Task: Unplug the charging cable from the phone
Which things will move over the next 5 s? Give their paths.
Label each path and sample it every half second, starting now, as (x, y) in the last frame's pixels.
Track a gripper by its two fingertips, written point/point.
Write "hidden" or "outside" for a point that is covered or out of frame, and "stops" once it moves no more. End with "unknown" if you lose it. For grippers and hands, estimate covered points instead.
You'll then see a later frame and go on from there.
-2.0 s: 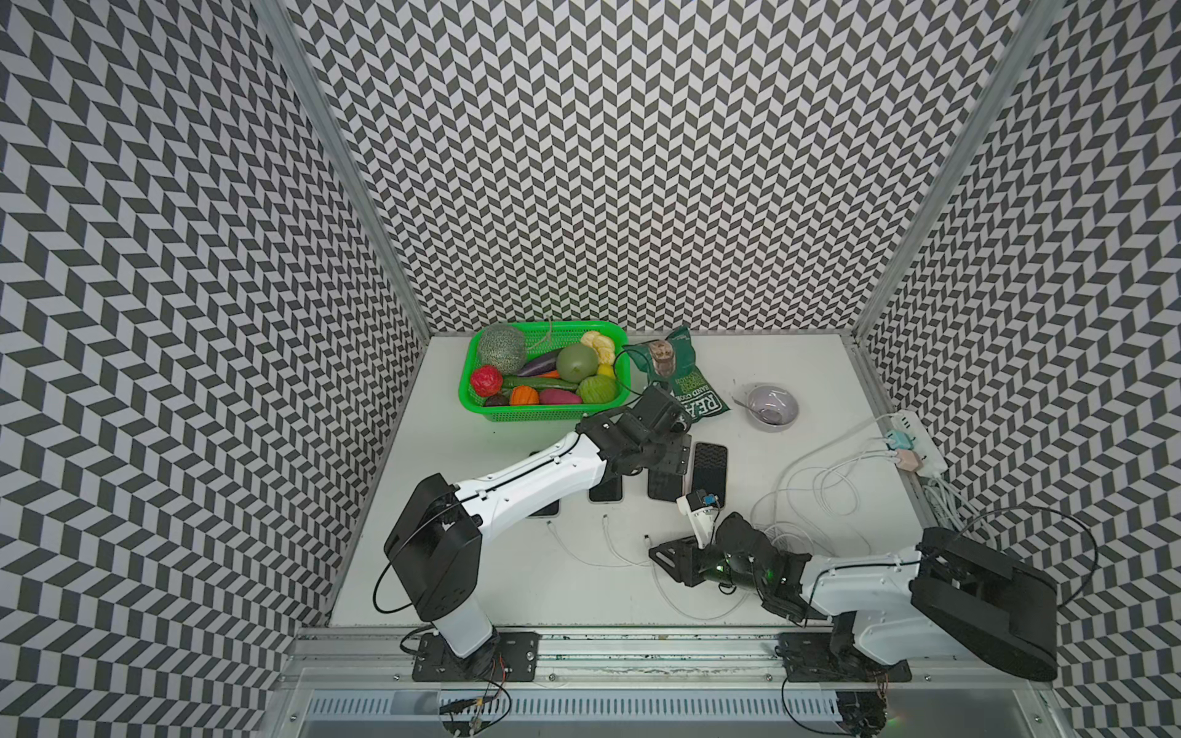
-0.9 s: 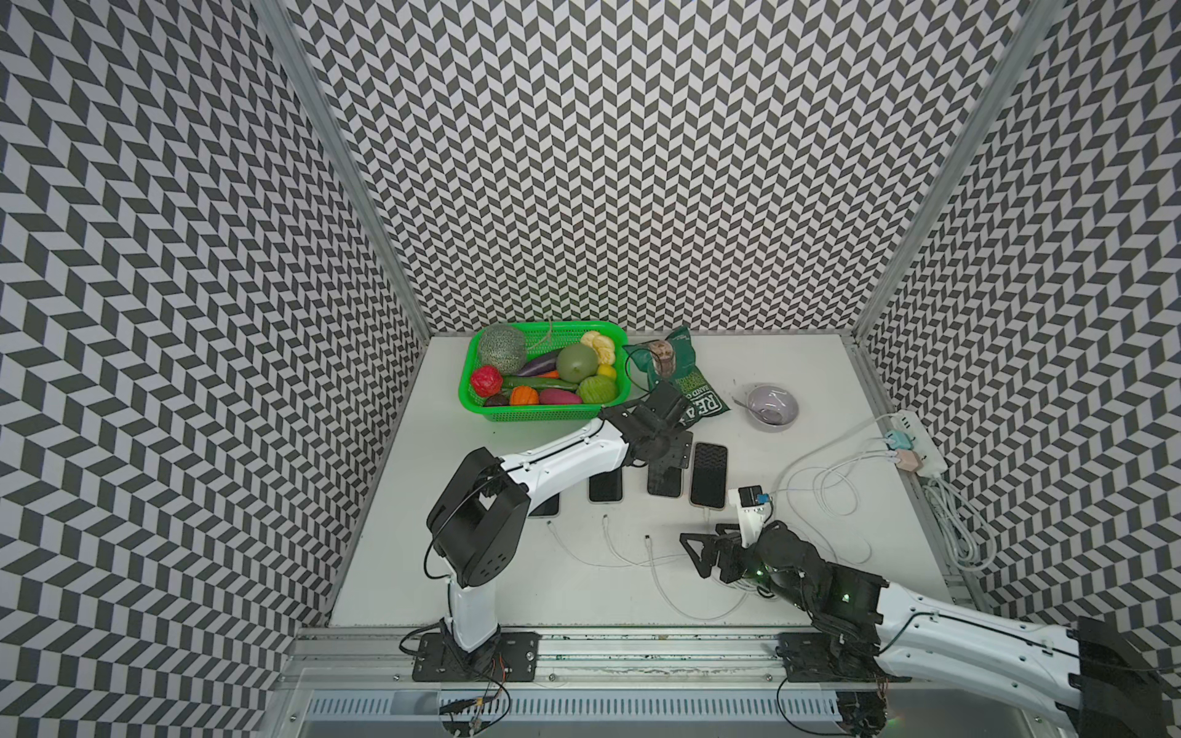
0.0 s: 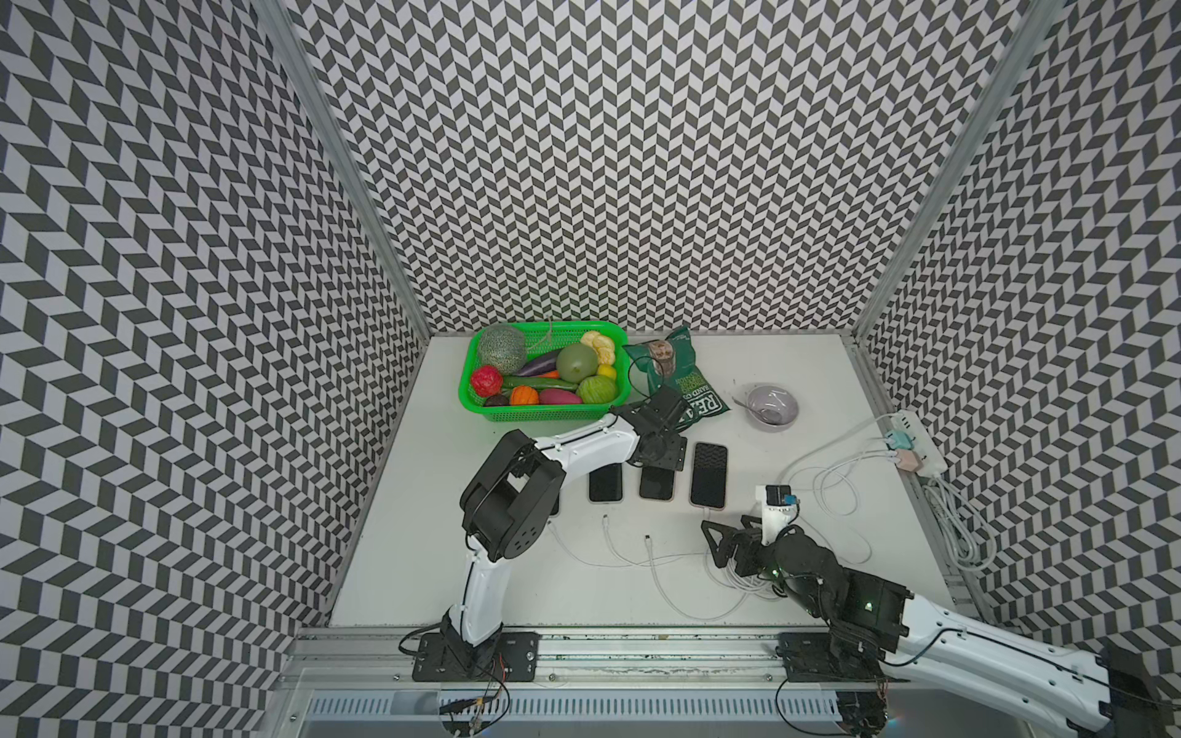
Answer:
robot's left gripper: (645, 452)/(678, 458) (646, 459)/(680, 464) (645, 460)/(685, 465) (656, 449)/(698, 454) (683, 439)/(727, 447) (690, 449)/(733, 460) (693, 455)/(735, 469) stops
robot's right gripper: (703, 525)/(741, 520) (704, 527)/(743, 522) (705, 526)/(744, 522) (707, 517)/(746, 514) (714, 513)/(753, 510) (726, 505)/(763, 503) (729, 504)/(766, 503) (730, 503)/(768, 503) (730, 503)/(768, 503) (727, 505)/(766, 504) (712, 509)/(750, 507)

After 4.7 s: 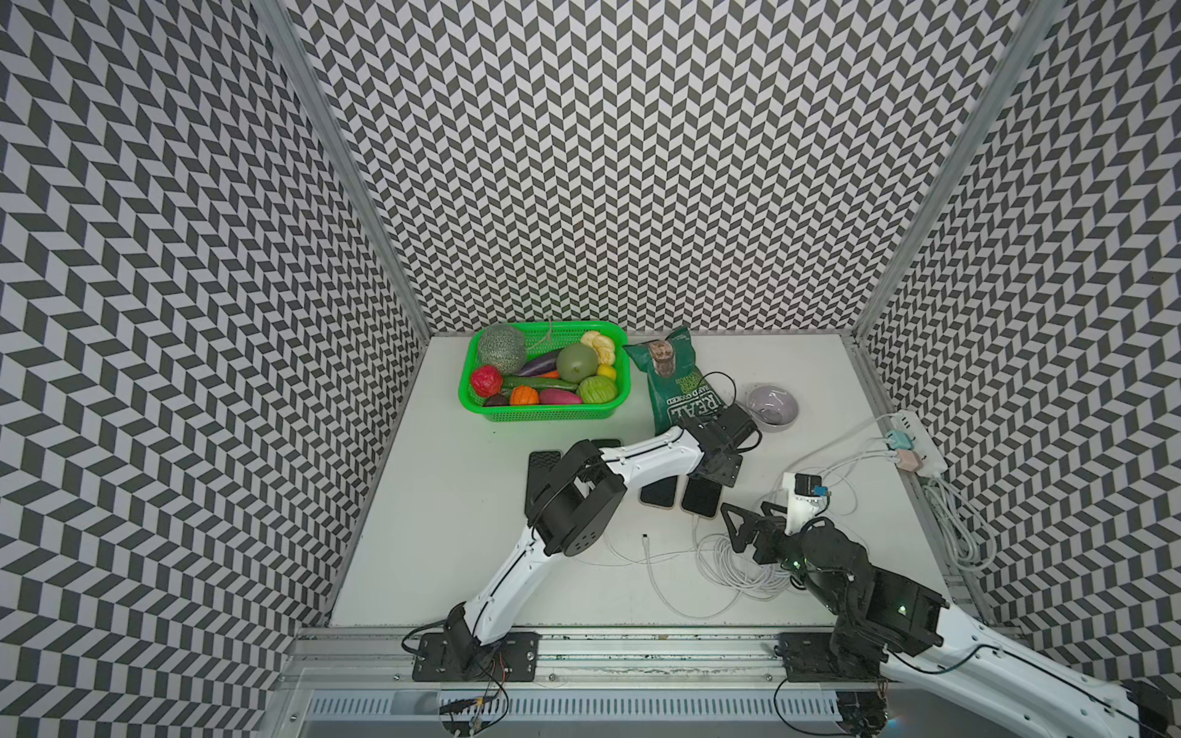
black smartphone: (707, 482) (711, 476) (714, 472) (715, 470) (716, 469) (717, 469) (717, 468) (716, 463) (718, 448) stops
robot's left gripper: (695, 460)/(728, 472) (700, 447)/(735, 458) (702, 440)/(738, 449) (700, 438)/(737, 446) (702, 437)/(739, 445) (702, 437)/(739, 445) (702, 436)/(739, 444) (700, 435)/(736, 442) (701, 418)/(738, 424) stops
robot's right gripper: (723, 506)/(762, 506) (707, 512)/(743, 510) (700, 521)/(731, 518) (696, 519)/(722, 516) (698, 516)/(714, 514) (699, 521)/(708, 520) (701, 523)/(704, 522) (699, 524)/(701, 523) (696, 529)/(698, 529) (688, 534)/(699, 530) (693, 527)/(717, 517)

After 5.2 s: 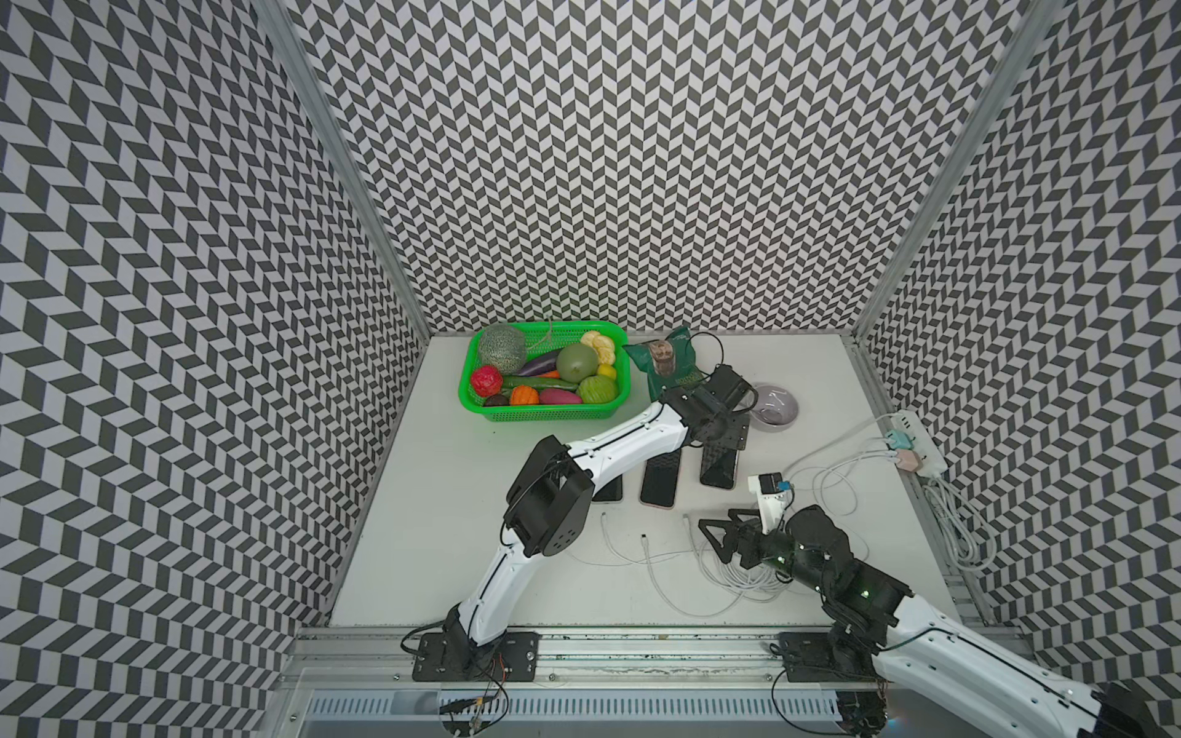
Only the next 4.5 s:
robot's left gripper: (707, 426)/(742, 433) (708, 435)/(742, 442) (707, 443)/(741, 450) (708, 448)/(741, 456) (702, 450)/(744, 458) (682, 418)/(727, 425) (579, 392)/(630, 392) (481, 418)/(530, 408) (458, 440)/(504, 430) (474, 426)/(519, 423)
robot's right gripper: (700, 523)/(728, 514) (713, 520)/(745, 514) (715, 518)/(747, 514) (714, 519)/(747, 515) (716, 517)/(751, 514) (723, 488)/(764, 490) (746, 449)/(798, 451) (786, 419)/(840, 430) (779, 418)/(829, 425) (790, 421)/(839, 428)

